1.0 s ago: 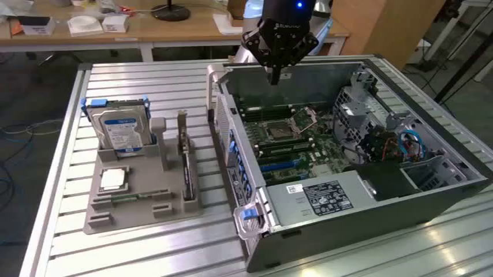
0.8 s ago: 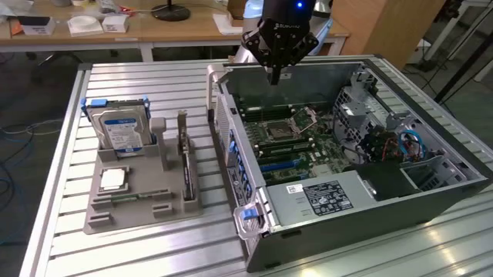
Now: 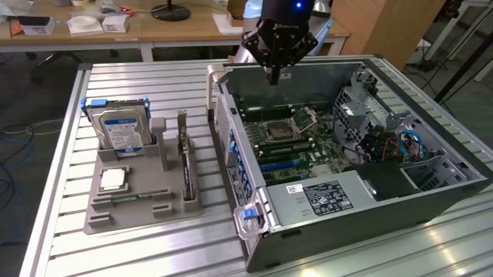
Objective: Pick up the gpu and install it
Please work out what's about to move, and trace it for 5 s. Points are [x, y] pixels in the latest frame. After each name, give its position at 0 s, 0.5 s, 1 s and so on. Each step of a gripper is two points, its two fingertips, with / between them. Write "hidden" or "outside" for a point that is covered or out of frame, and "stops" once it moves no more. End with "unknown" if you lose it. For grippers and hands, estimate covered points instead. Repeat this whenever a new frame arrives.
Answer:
gripper: [271, 83]/[271, 83] [269, 84]/[269, 84] [267, 84]/[267, 84] [265, 84]/[265, 84] [263, 85]/[263, 85] [262, 85]/[262, 85] [260, 86]/[260, 86] [258, 86]/[258, 86] [256, 86]/[256, 86] [253, 87]/[252, 87] [249, 87]/[249, 87]

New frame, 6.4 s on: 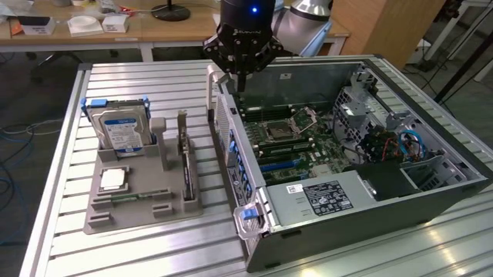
gripper: [239, 90]/[239, 90] [236, 91]/[235, 91] [231, 92]/[231, 92] [226, 93]/[226, 93] [221, 94]/[221, 94] [215, 95]/[215, 95] [209, 96]/[209, 96] [204, 96]/[203, 97] [197, 97]/[197, 97] [191, 98]/[190, 98] [185, 99]/[185, 99]

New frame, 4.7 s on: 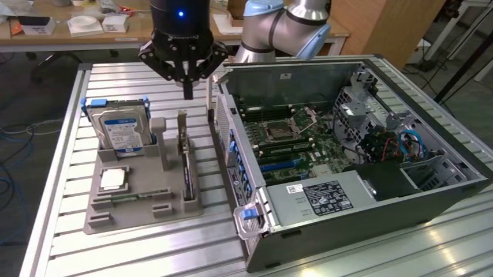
gripper: [188, 98]/[188, 98] [184, 99]/[184, 99] [182, 99]/[182, 99] [182, 99]/[182, 99] [182, 99]/[182, 99] [182, 99]/[182, 99] [188, 99]/[176, 99] [193, 98]/[171, 99] stops

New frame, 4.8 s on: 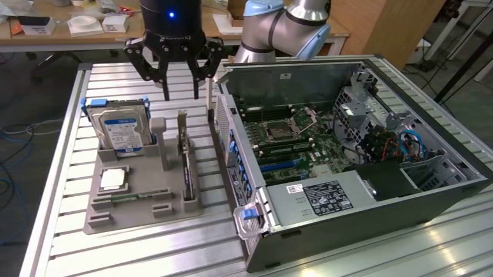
gripper: [195, 98]/[169, 99] [195, 99]/[169, 100] [195, 101]/[169, 103] [194, 103]/[169, 105] [194, 104]/[168, 106] [193, 106]/[168, 107] [193, 109]/[168, 110] [193, 112]/[168, 114] [193, 115]/[168, 116] [193, 117]/[168, 118] [192, 119]/[168, 120]

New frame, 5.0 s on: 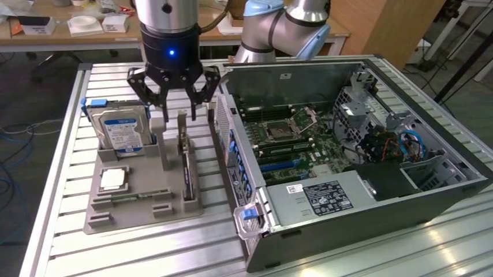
gripper: [192, 119]/[168, 120] [192, 122]/[167, 123] [192, 125]/[167, 127] [192, 130]/[168, 132] [193, 135]/[169, 137] [194, 138]/[169, 139] [195, 139]/[170, 141] [196, 140]/[172, 142] [196, 141]/[172, 143] [196, 144]/[172, 146] [197, 147]/[173, 149]

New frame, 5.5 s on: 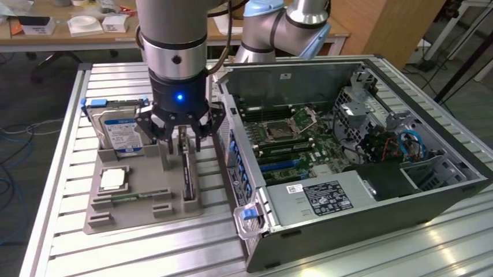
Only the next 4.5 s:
gripper: [197, 150]/[173, 152] [197, 152]/[173, 154] [197, 152]/[173, 154] [197, 155]/[174, 157] [197, 158]/[174, 160] [198, 161]/[175, 163] [197, 164]/[175, 166] [197, 166]/[175, 168] stops

